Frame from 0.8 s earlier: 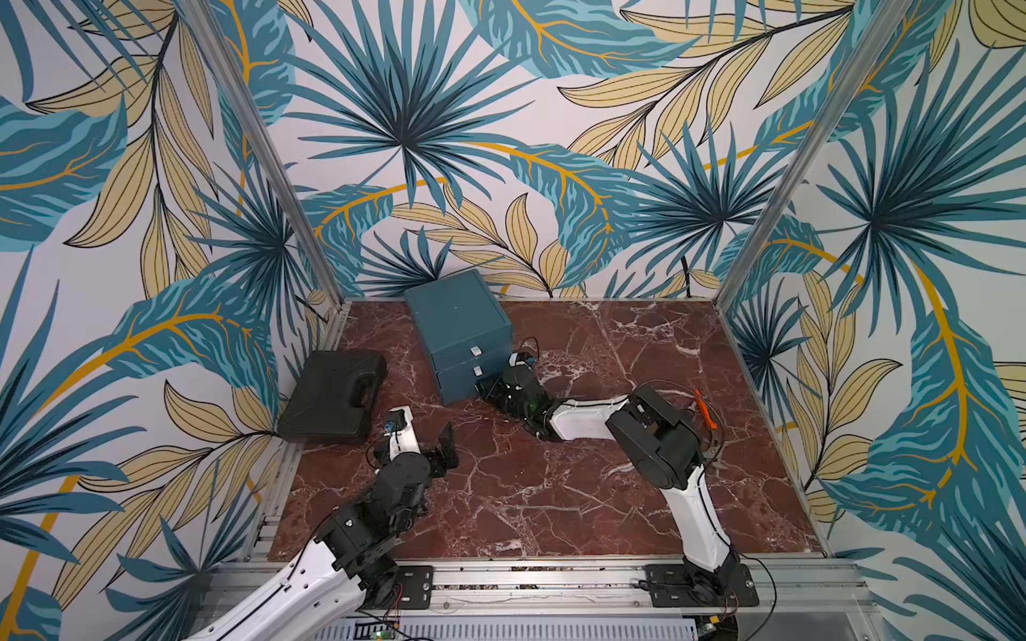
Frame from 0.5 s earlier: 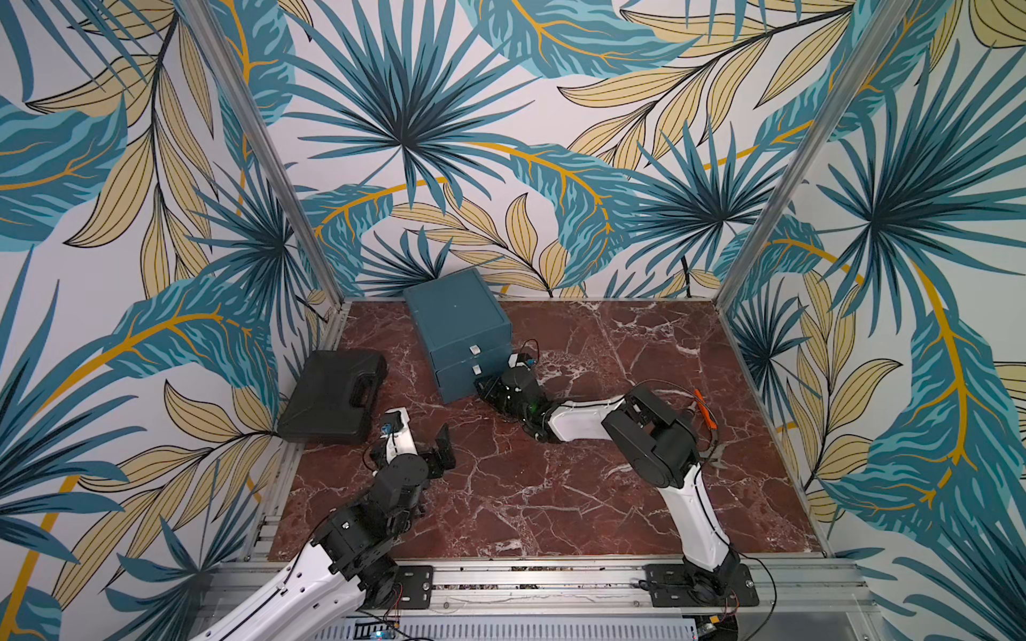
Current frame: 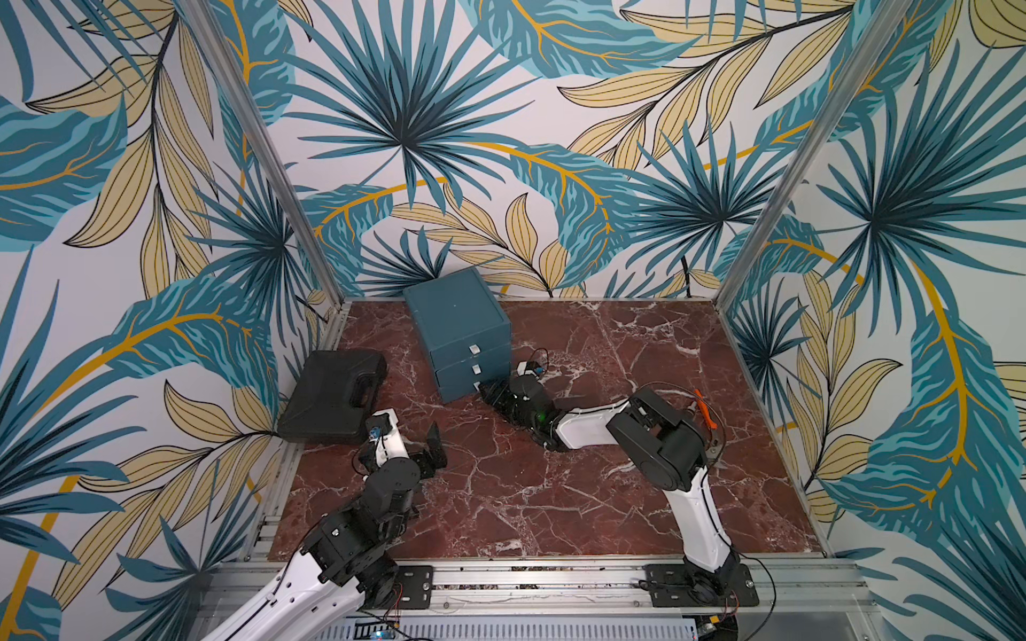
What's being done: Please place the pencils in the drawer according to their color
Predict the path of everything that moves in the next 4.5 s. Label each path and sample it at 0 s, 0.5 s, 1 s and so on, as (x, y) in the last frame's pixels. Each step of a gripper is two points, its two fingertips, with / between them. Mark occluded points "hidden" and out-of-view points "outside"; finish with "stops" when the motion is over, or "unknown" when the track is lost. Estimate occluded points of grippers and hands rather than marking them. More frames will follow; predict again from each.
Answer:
orange-handled pliers: (696, 409) (696, 409) (696, 409) (696, 409) (696, 409) hidden (694, 421) (692, 435) (687, 449) (686, 450)
robot's left gripper: (390, 434)/(436, 425) (368, 424)/(417, 411) (342, 419)/(388, 398) (334, 414)/(377, 392) (344, 409)/(387, 394) (357, 398)/(400, 389) (376, 384)/(416, 382) stops
robot's right gripper: (480, 385)/(495, 397) (506, 382)/(530, 400) (570, 379)/(606, 395) (631, 383)/(677, 395) (662, 383)/(708, 394) (662, 383)/(708, 391) (655, 389)/(699, 395) (645, 388)/(687, 390) (648, 375)/(688, 380) (648, 378)/(688, 383)

